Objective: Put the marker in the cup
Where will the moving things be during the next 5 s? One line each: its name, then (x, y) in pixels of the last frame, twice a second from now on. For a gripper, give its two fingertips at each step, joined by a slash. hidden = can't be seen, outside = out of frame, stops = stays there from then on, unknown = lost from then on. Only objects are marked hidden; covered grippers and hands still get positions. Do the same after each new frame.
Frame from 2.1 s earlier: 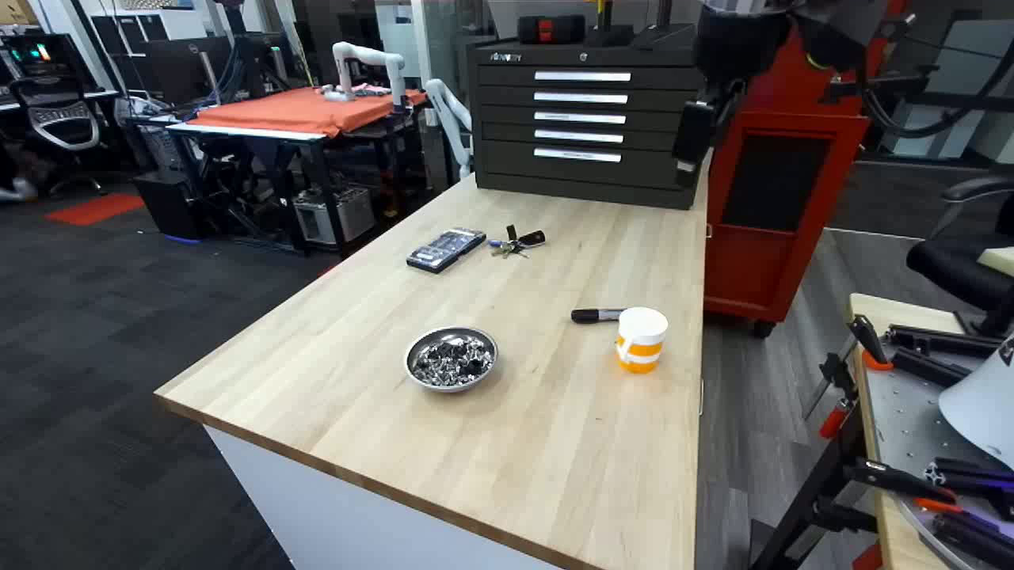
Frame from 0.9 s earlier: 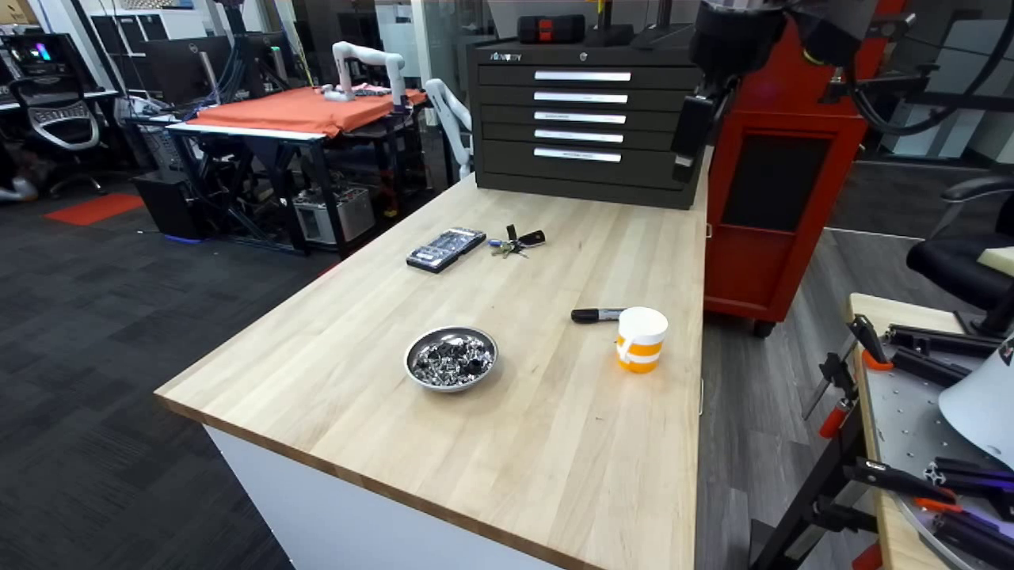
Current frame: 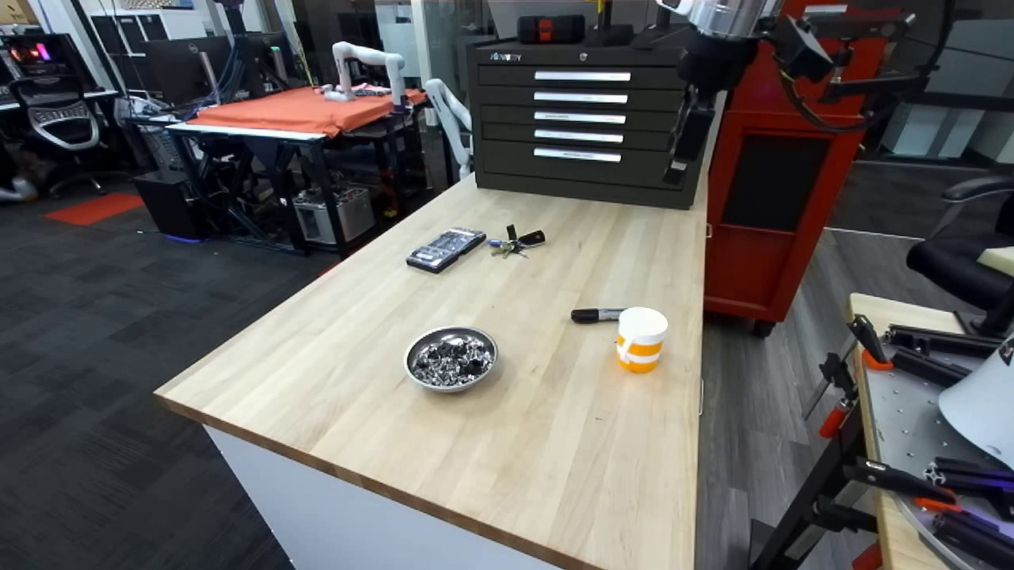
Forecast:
black two-finger gripper: (672, 182)/(667, 158) (670, 212)/(657, 184) (669, 223)/(650, 196) (669, 226)/(650, 198) (665, 230)/(646, 199) (660, 248)/(641, 216) (656, 268)/(637, 234) (655, 290)/(638, 257) (649, 306)/(633, 272) (641, 317)/(624, 284) (636, 324)/(621, 293)

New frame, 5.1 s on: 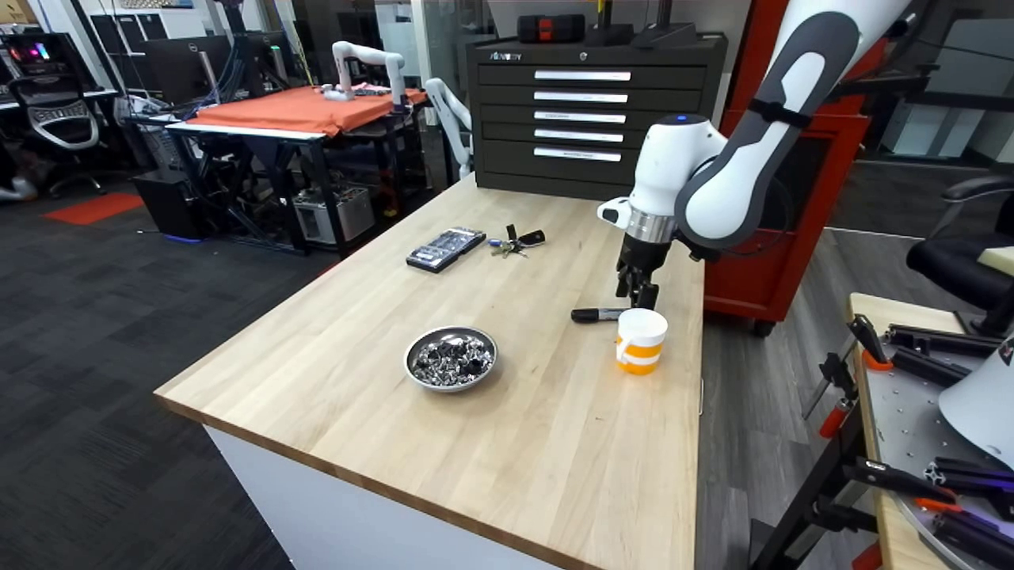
black and grey marker: (610, 315) (610, 315) (608, 314) (611, 305) (624, 272) (639, 261) (653, 250) (665, 248) (664, 257) (661, 270) (657, 283)
black two-finger gripper: (635, 325)/(621, 295) (629, 321)/(622, 307) (623, 318)/(619, 309) (625, 310)/(622, 300) (639, 279)/(635, 268) (654, 265)/(649, 254) (670, 252)/(662, 241) (682, 243)/(673, 234) (681, 249)/(672, 240) (677, 259)/(669, 250) (673, 269)/(665, 260)

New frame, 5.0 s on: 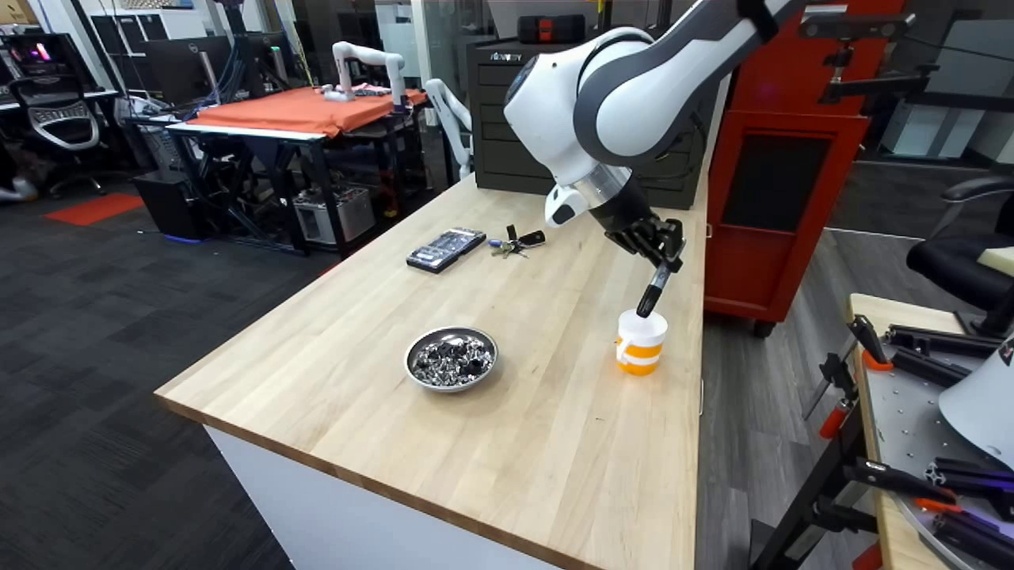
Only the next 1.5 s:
black and grey marker: (657, 283) (659, 300) (657, 306) (652, 313)
black two-finger gripper: (673, 269)/(665, 260) (672, 287)/(664, 277) (669, 290)/(662, 280) (663, 290)/(657, 280)

